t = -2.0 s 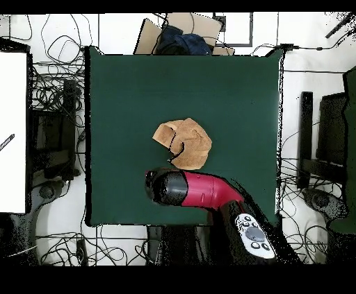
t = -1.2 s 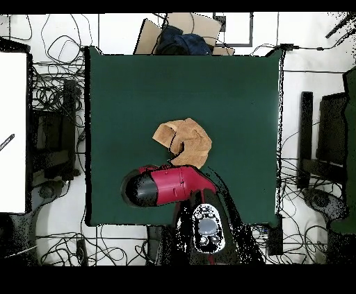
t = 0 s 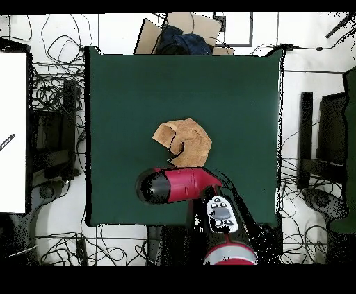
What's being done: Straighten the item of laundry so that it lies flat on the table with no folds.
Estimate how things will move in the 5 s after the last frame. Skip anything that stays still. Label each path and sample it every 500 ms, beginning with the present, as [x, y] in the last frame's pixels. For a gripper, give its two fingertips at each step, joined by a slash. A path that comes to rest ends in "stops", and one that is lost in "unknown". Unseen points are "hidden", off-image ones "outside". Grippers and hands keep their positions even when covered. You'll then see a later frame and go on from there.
gripper: [161, 178]/[172, 175] [161, 182]/[171, 180] [163, 181]/[173, 179] [165, 178]/[176, 177] [164, 173]/[175, 173] [163, 176]/[174, 176] [166, 174]/[176, 174] [168, 171]/[179, 171] [171, 163]/[182, 163] [170, 161]/[180, 161] [165, 162]/[176, 163]

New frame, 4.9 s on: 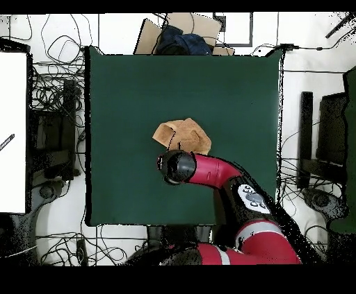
gripper: [166, 163]/[176, 163] [164, 160]/[174, 160] [161, 154]/[171, 154] [161, 151]/[172, 152] [159, 151]/[170, 151] [161, 146]/[171, 146] [162, 142]/[172, 142] [160, 143]/[171, 143] [159, 144]/[170, 143] [162, 144]/[167, 143] [165, 141]/[165, 141]

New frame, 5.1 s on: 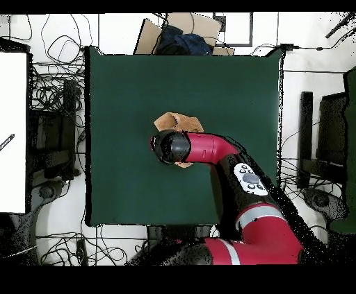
gripper: [165, 141]/[165, 141] [162, 140]/[167, 139] [159, 139]/[170, 137] [160, 132]/[171, 129] [162, 131]/[172, 128] [170, 131]/[171, 131] [171, 131]/[172, 130] [167, 132]/[177, 129] [163, 136]/[173, 133] [160, 140]/[170, 136] [162, 142]/[173, 139]

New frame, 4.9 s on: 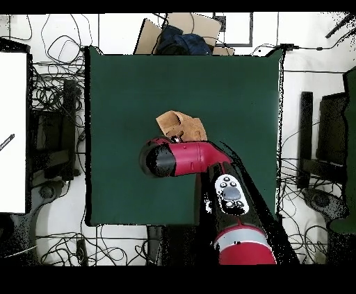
tan towel: [183, 138] [183, 138] [183, 138] [182, 138] [181, 138] [181, 138] [181, 137] [182, 137] [182, 136] [182, 136] [176, 137]
gripper: [162, 142]/[173, 139] [163, 148]/[173, 146] [163, 151]/[173, 149] [162, 150]/[172, 148] [161, 152]/[171, 150] [166, 150]/[166, 150] [166, 149]/[166, 149] [166, 145]/[166, 145] [166, 145]/[166, 145] [165, 148]/[165, 148] [161, 156]/[161, 156]

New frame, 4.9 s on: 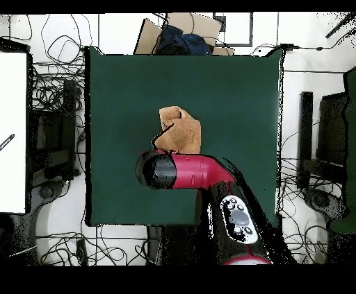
tan towel: [177, 136] [168, 139] [152, 151] [144, 165] [149, 169] [157, 167] [159, 159] [161, 155] [164, 151] [165, 150] [166, 149]
gripper: [162, 155]/[162, 155] [156, 158]/[156, 158] [137, 173]/[137, 173] [125, 186]/[125, 186] [151, 183]/[151, 183] [160, 175]/[160, 175] [167, 165]/[167, 165] [168, 165]/[168, 165] [169, 160]/[169, 160] [167, 157]/[167, 157] [171, 156]/[171, 156]

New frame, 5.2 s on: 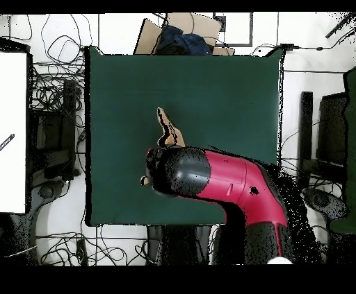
tan towel: [167, 149] [175, 150] [184, 151] [184, 152] [184, 150] [185, 143] [189, 136] [193, 136] [194, 136] [195, 134] [196, 132]
gripper: [173, 156]/[173, 156] [174, 154]/[174, 154] [176, 153]/[176, 153] [175, 153]/[175, 153] [181, 149]/[181, 149] [196, 135]/[196, 135] [209, 135]/[209, 135] [213, 138]/[213, 138] [216, 136]/[216, 136] [223, 128]/[223, 128] [224, 118]/[224, 118]

